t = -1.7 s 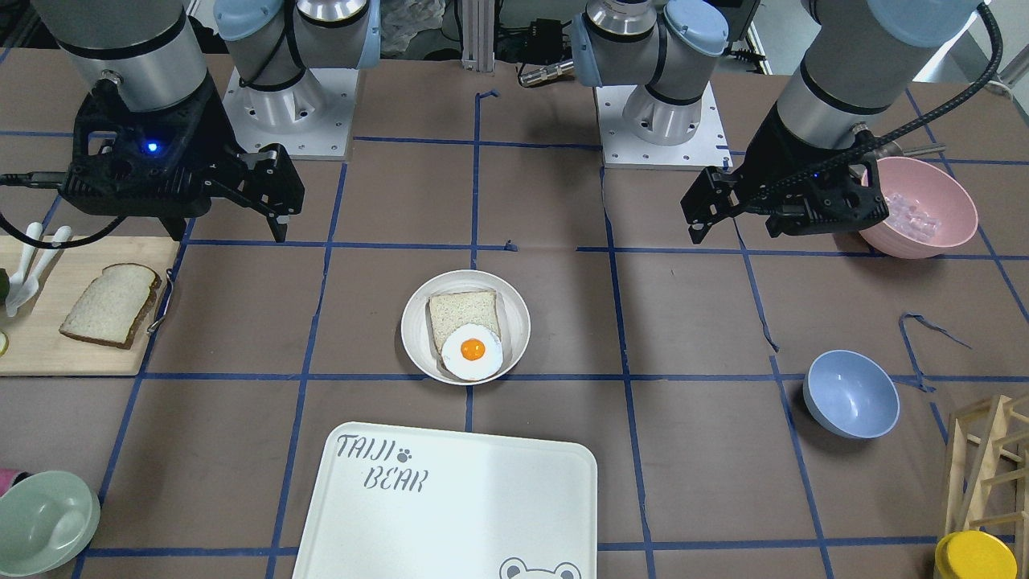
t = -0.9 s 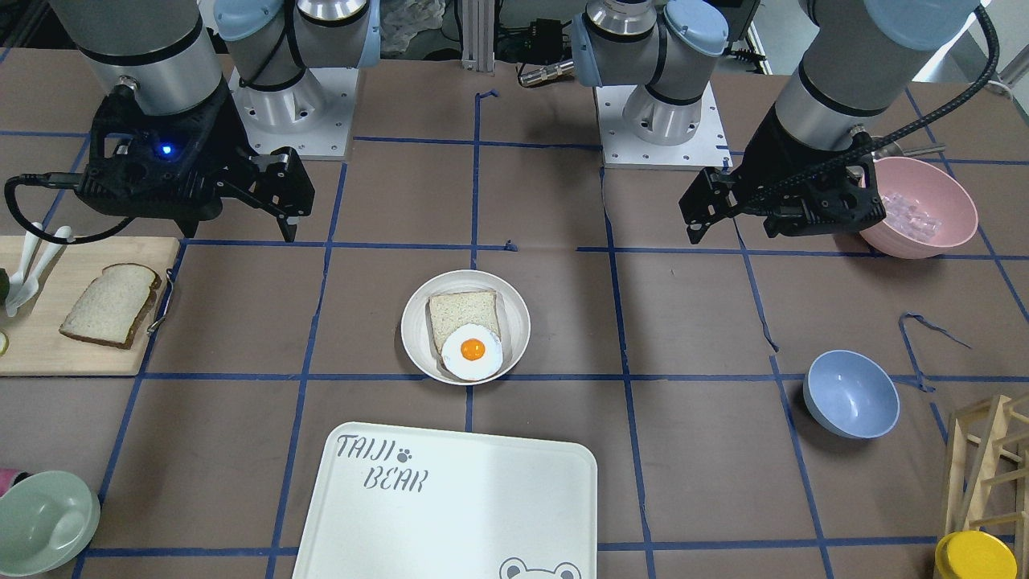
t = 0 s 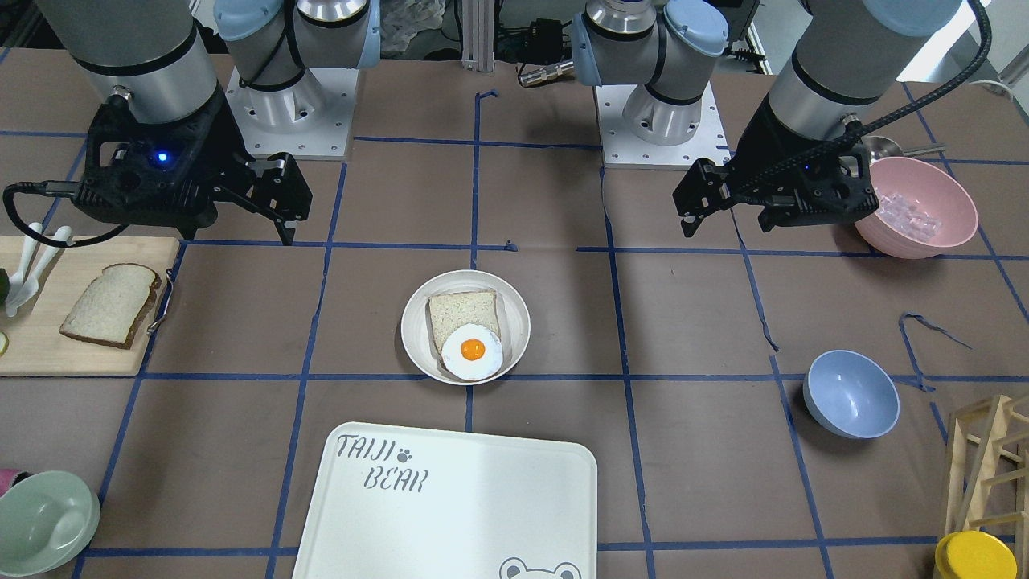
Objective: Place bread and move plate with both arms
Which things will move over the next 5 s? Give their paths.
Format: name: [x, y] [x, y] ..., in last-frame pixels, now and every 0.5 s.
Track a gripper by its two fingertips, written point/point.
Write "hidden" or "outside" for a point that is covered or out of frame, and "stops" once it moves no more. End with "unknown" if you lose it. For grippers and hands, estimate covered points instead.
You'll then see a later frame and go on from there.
robot's right gripper: [286, 237]/[197, 232] [277, 239]/[190, 232] [198, 257]/[115, 241] [151, 286]/[77, 272] [147, 317]/[84, 305] [153, 324]/[102, 315] [152, 317]/[106, 308] [153, 312]/[121, 306] [146, 307]/[139, 306] [141, 305]/[137, 304] [128, 302]/[123, 301]

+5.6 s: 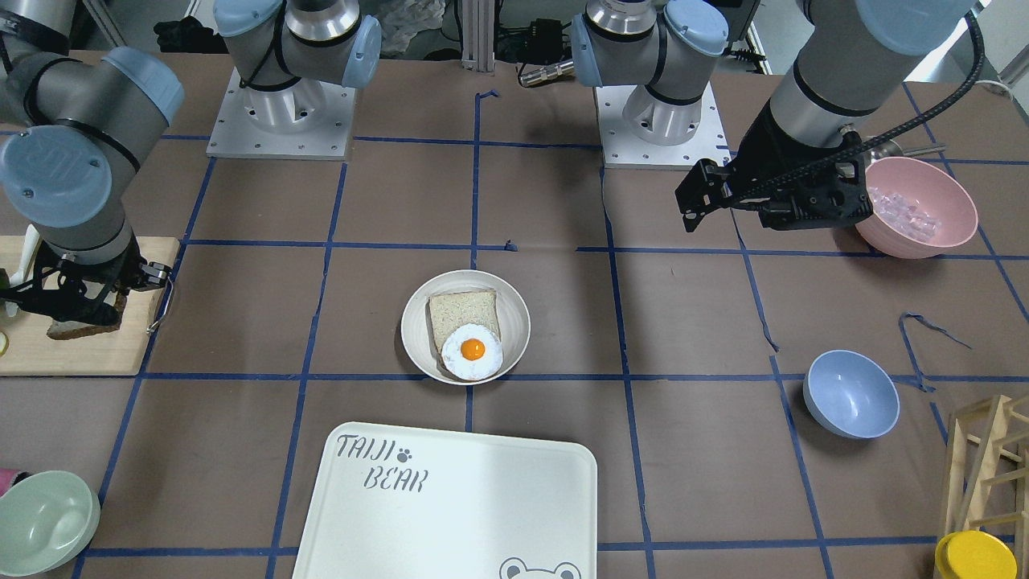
bread slice with dark crust: [87, 307] [229, 311] [371, 314] [431, 319] [454, 325] [457, 325] stops
robot's left gripper: [758, 221]/[689, 226] [757, 220]/[688, 226] [753, 221]/[685, 226] [753, 221]/[685, 226] [755, 222]/[686, 226] [755, 224]/[687, 227] [754, 240]/[685, 244] [691, 277]/[627, 280] [604, 311]/[546, 309] [565, 326]/[516, 322] [551, 331]/[513, 328]
robot's right gripper: [126, 289]/[121, 288] [246, 300]/[241, 299] [426, 289]/[422, 288] [473, 297]/[469, 297] [478, 301]/[473, 301] [494, 312]/[453, 311] [393, 288]/[317, 293] [316, 213]/[226, 220] [255, 218]/[158, 226] [240, 233]/[140, 240] [237, 237]/[139, 243]

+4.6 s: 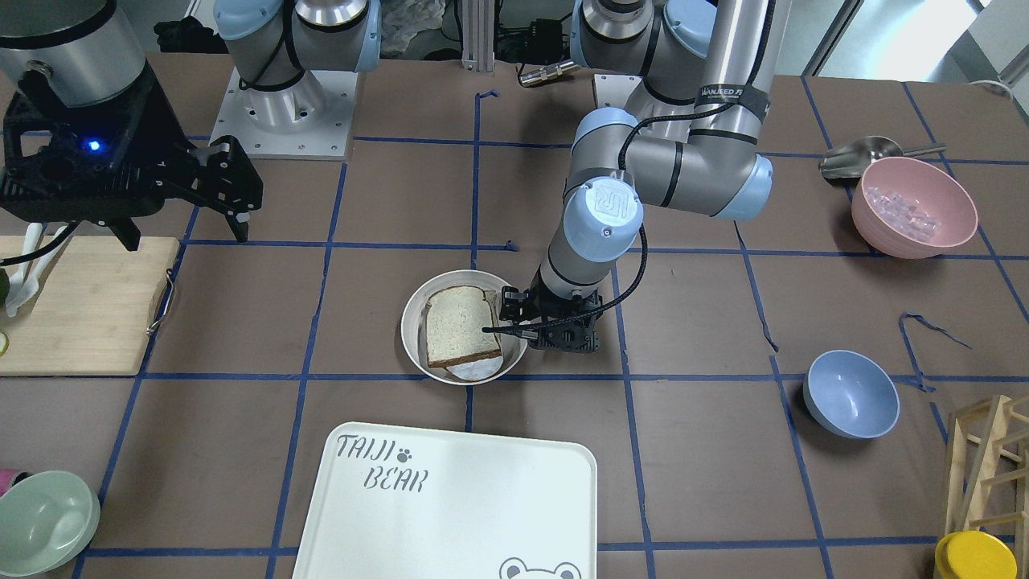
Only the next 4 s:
bread slice with dark crust: [461, 326] [462, 328] [463, 329] [453, 360] [449, 398] [443, 453] [436, 510] [434, 529] [434, 529]
round white plate: [465, 326] [467, 329] [469, 331] [464, 356] [461, 393] [453, 446] [445, 501] [442, 519] [442, 519]
pale bread slice: [463, 323] [465, 325] [467, 327] [463, 352] [461, 388] [452, 442] [442, 497] [439, 516] [439, 516]
fried egg: [471, 351] [473, 353] [475, 356] [471, 387] [471, 429] hidden hidden hidden hidden
robot's left gripper: [561, 328]/[514, 324] [548, 332]/[515, 329] [532, 338]/[528, 338] [535, 346]/[532, 345] [540, 392]/[537, 391] [525, 484]/[522, 484] [521, 520]/[517, 520] [567, 513]/[516, 515] [680, 423]/[609, 433]

